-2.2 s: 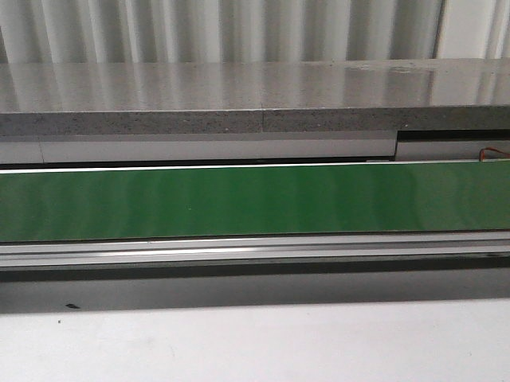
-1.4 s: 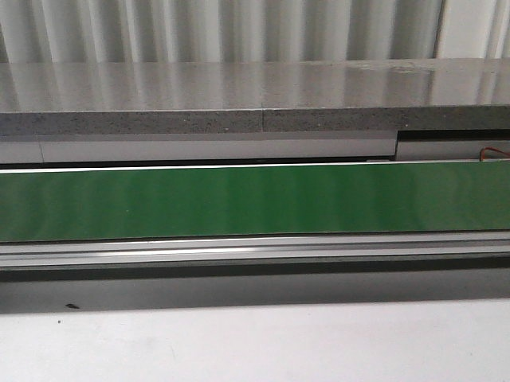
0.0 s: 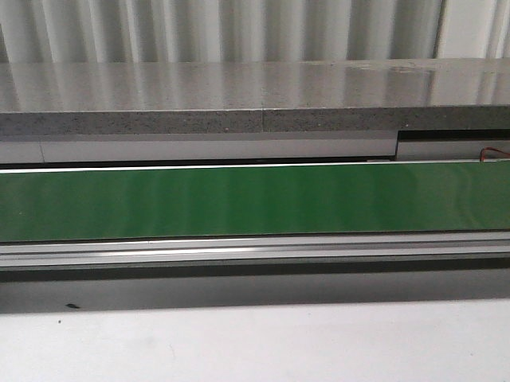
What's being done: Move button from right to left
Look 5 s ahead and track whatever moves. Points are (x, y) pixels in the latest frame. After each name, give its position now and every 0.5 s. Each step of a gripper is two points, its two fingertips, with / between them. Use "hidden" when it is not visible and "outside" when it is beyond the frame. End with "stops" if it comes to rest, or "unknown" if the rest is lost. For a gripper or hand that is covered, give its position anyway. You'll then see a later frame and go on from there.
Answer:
yellow push button with blue base: hidden hidden hidden hidden hidden hidden hidden hidden (505, 165) (485, 172) (462, 177)

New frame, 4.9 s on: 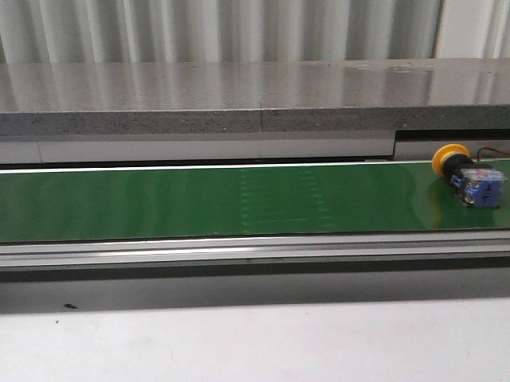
yellow push button with blue base: (469, 177) (435, 177) (401, 178) (364, 180) (330, 180) (295, 181) (259, 182) (222, 183) (184, 184) (138, 171) (82, 138)
robot's left gripper: outside outside outside outside outside outside (23, 151)/(96, 129) (143, 179)/(211, 167) (145, 208)/(212, 204) (148, 210)/(179, 210) (112, 153)/(142, 152)

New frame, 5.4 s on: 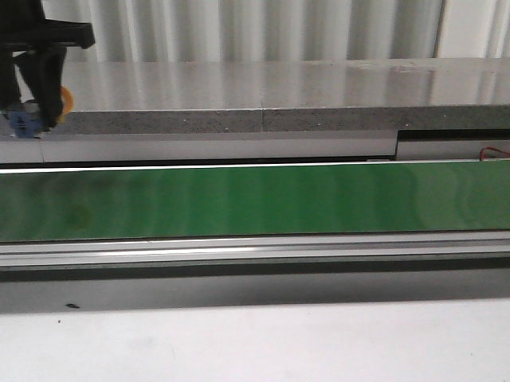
robot's left gripper: (22, 138)/(50, 139) outside outside outside outside outside outside outside outside outside outside

